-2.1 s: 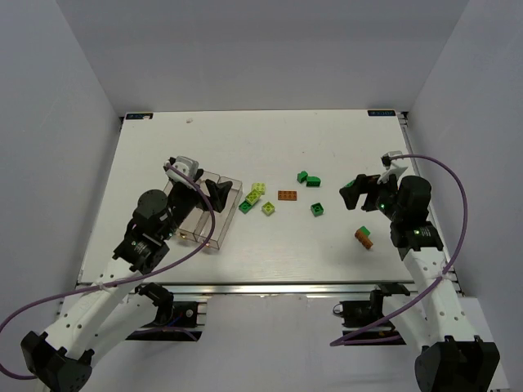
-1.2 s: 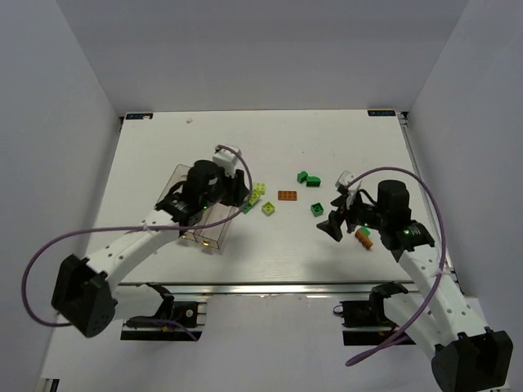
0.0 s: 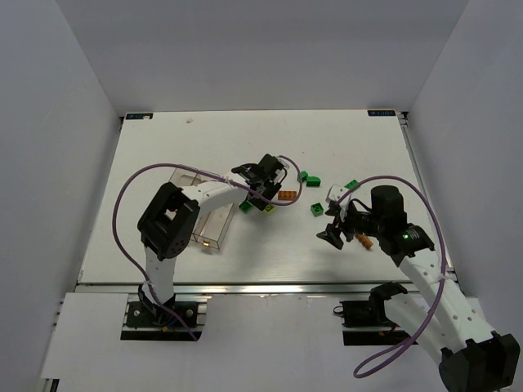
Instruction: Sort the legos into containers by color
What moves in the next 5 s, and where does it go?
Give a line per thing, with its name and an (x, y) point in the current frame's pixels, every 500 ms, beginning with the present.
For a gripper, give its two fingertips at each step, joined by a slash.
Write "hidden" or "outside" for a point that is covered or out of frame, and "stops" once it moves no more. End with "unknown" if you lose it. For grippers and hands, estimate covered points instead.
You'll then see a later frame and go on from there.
dark green brick: (245, 207) (245, 207) (245, 207) (247, 207) (248, 207) (248, 207) (248, 207) (248, 207) (248, 208) (260, 196) (272, 183)
robot's left gripper: (244, 191)/(258, 202) (245, 192)/(257, 202) (246, 193)/(257, 202) (247, 197)/(257, 205) (247, 193)/(259, 202) (248, 193)/(258, 201) (248, 193)/(258, 201) (248, 193)/(258, 201) (248, 194)/(257, 201) (251, 195)/(259, 200) (264, 172)/(272, 175)
robot's right gripper: (316, 234)/(324, 214) (316, 234)/(324, 213) (316, 234)/(325, 213) (316, 234)/(324, 213) (316, 234)/(324, 213) (316, 234)/(324, 213) (316, 234)/(324, 213) (316, 234)/(324, 213) (316, 234)/(324, 213) (315, 235)/(323, 213) (301, 213)/(313, 198)

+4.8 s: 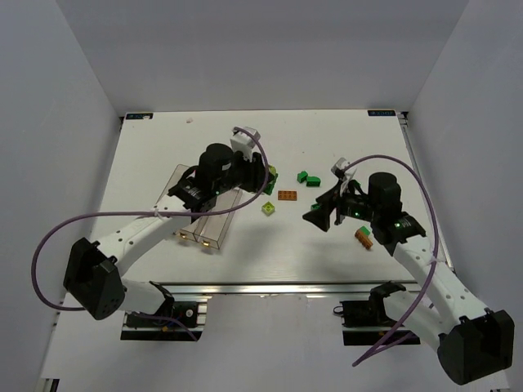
lime green rectangular brick: (270, 172) (270, 173) (270, 173) (270, 172) hidden hidden hidden hidden (221, 205) stops
dark green brick: (270, 184) (274, 183) (276, 181) (277, 178) (279, 176) (278, 178) (274, 182) (274, 183) (273, 185) (244, 184) hidden
robot's left gripper: (264, 172)/(272, 175) (268, 173)/(276, 173) (268, 173)/(275, 173) (266, 173)/(273, 173) (261, 174)/(268, 174) (232, 175)/(242, 176) (218, 196)/(227, 198) (217, 195)/(226, 198) (212, 188)/(228, 191) (182, 157)/(208, 157) (182, 157)/(207, 158)
robot's right gripper: (302, 215)/(315, 200) (277, 197)/(293, 187) (270, 188)/(289, 179) (272, 183)/(281, 179) (277, 181)/(280, 179) (276, 185)/(279, 183) (273, 190)/(276, 188) (273, 190)/(275, 188) (273, 191)/(276, 189) (245, 195)/(246, 192) (208, 190)/(209, 188)

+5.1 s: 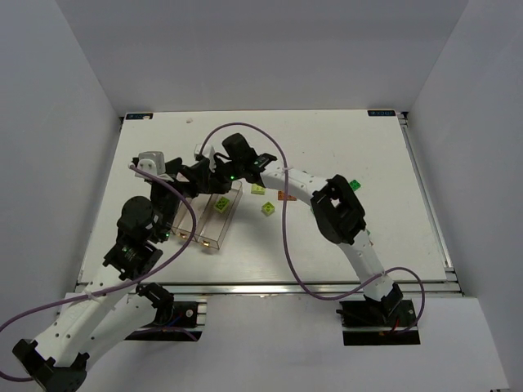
robot's left gripper: (182, 157)/(207, 158) (185, 156)/(210, 157) (204, 157)/(212, 159) (237, 174)/(251, 178) (244, 194)/(259, 198) (241, 194)/(257, 199) (238, 191)/(256, 194) (249, 180)/(268, 181) (256, 182)/(276, 182) (257, 187)/(277, 180) (250, 203)/(270, 198)
robot's right gripper: (206, 191)/(207, 188) (200, 190)/(204, 181) (222, 182)/(227, 172) (289, 213)/(295, 197) (297, 235)/(300, 217) (299, 237)/(302, 219) stops

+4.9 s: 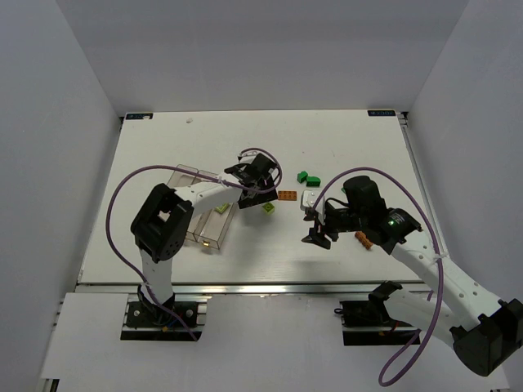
small lime green square brick: (268, 208) (269, 208) (269, 208) (270, 208) (273, 210) (275, 214) (276, 216) (276, 216) (276, 216) (276, 216) hidden
robot's left gripper: (250, 203)/(270, 198) (255, 204)/(274, 199) (261, 206)/(274, 202) (262, 207)/(276, 203) (263, 208)/(277, 205) (267, 208)/(277, 205) (261, 212)/(277, 209) (267, 212)/(284, 212) (270, 214)/(287, 216) (269, 216)/(278, 218) (254, 194)/(263, 197)

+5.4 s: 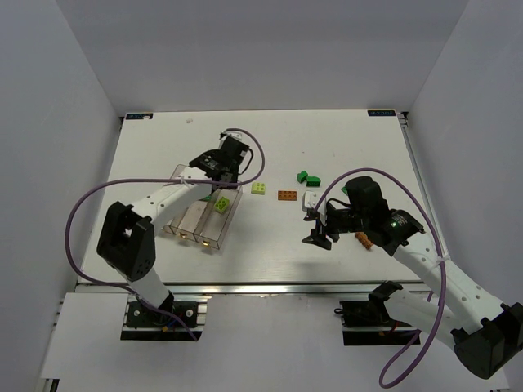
pale lime green brick: (258, 189) (258, 189) (258, 189) (258, 189) (258, 189) hidden hidden (257, 190) (253, 182) (239, 186) hidden
robot's left gripper: (218, 180)/(227, 182) (212, 185)/(226, 188) (209, 182)/(230, 185) (195, 167)/(223, 168) (201, 170)/(229, 172) (200, 169)/(228, 171) stops
robot's right gripper: (301, 240)/(303, 220) (301, 240)/(303, 220) (300, 240)/(302, 220) (280, 217)/(285, 193) (260, 202)/(262, 181) (257, 198)/(260, 177) (257, 198)/(261, 177) (259, 196)/(260, 188) (256, 179)/(257, 170) (236, 191)/(238, 183) (225, 189)/(227, 181)

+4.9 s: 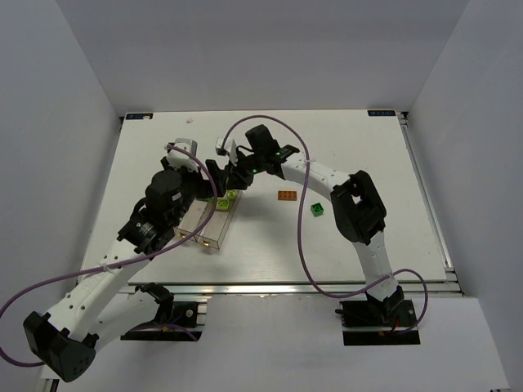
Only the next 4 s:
robot's left gripper: (197, 168)/(225, 170) (196, 167)/(224, 170) (198, 167)/(226, 170) (213, 173)/(239, 178) (228, 188)/(252, 194) (233, 190)/(256, 198) (248, 197)/(269, 207) (283, 184)/(296, 193) (292, 172)/(305, 182)
robot's right gripper: (226, 188)/(228, 180) (224, 193)/(228, 182) (253, 203)/(260, 180) (313, 203)/(320, 180) (327, 222)/(336, 199) (321, 217)/(338, 200) (320, 224)/(333, 203) (324, 220)/(334, 205) (324, 220)/(335, 204)

